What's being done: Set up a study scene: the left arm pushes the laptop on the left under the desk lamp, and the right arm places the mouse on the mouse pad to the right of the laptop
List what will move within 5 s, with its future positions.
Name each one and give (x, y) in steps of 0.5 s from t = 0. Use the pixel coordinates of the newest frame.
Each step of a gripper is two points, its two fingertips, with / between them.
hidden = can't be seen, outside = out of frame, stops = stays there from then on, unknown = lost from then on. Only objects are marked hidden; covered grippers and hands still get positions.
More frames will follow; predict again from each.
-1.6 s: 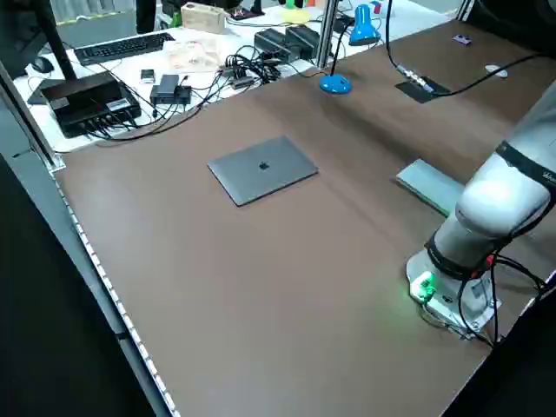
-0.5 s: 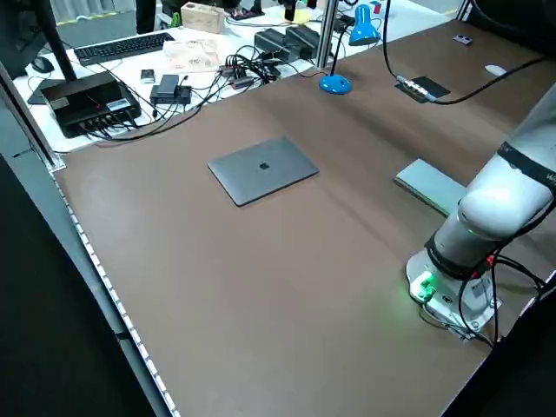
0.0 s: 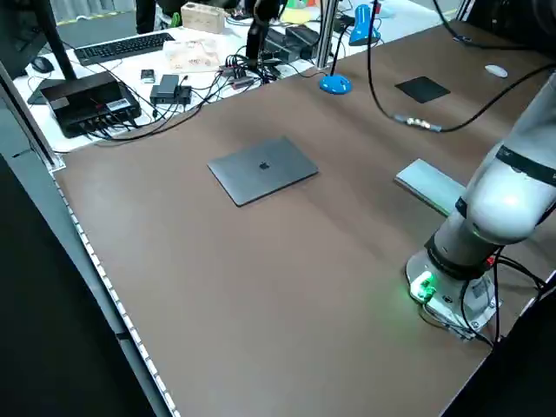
grey laptop: (262, 169) (262, 169) (262, 169) (262, 169) (262, 169) (262, 169) (264, 168) (268, 164) (277, 157) (288, 149) (300, 141)
left gripper: (253, 69)/(250, 66) (243, 110)/(240, 107) (233, 151)/(231, 148) (228, 181)/(225, 178) (230, 190)/(227, 186) (232, 199)/(229, 195) (235, 203)/(231, 199) (238, 198)/(235, 195) (249, 190)/(246, 187) (264, 182)/(260, 178) (279, 174)/(275, 170)
right gripper: outside outside outside (491, 61)/(508, 54) (491, 65)/(506, 59) (491, 70)/(504, 64) (488, 70)/(500, 63) (480, 62)/(491, 56) (462, 59)/(473, 53) (443, 66)/(455, 59) (431, 74)/(442, 68)

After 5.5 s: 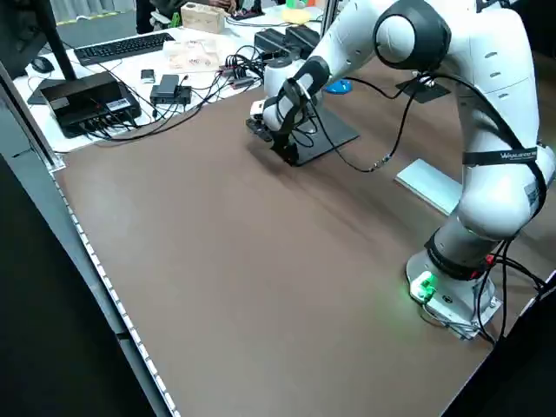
grey laptop: (313, 134) (332, 127) (351, 120) (368, 114) (377, 112) (379, 111) stops
left gripper: (295, 165)/(291, 162) (318, 157)/(315, 154) (342, 149)/(338, 145) (363, 142)/(359, 138) (373, 139)/(370, 136) (368, 130)/(365, 128) (361, 121)/(357, 119) (352, 113)/(349, 111) (335, 105)/(333, 102) (311, 92)/(310, 89) (296, 73)/(294, 70)

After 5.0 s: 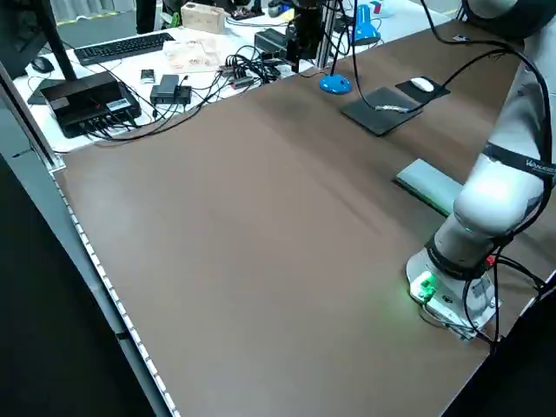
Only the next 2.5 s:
left gripper: (296, 73)/(294, 70) (302, 44)/(299, 41) (307, 14)/(304, 13) (307, 10)/(304, 8) (306, 10)/(303, 8) outside

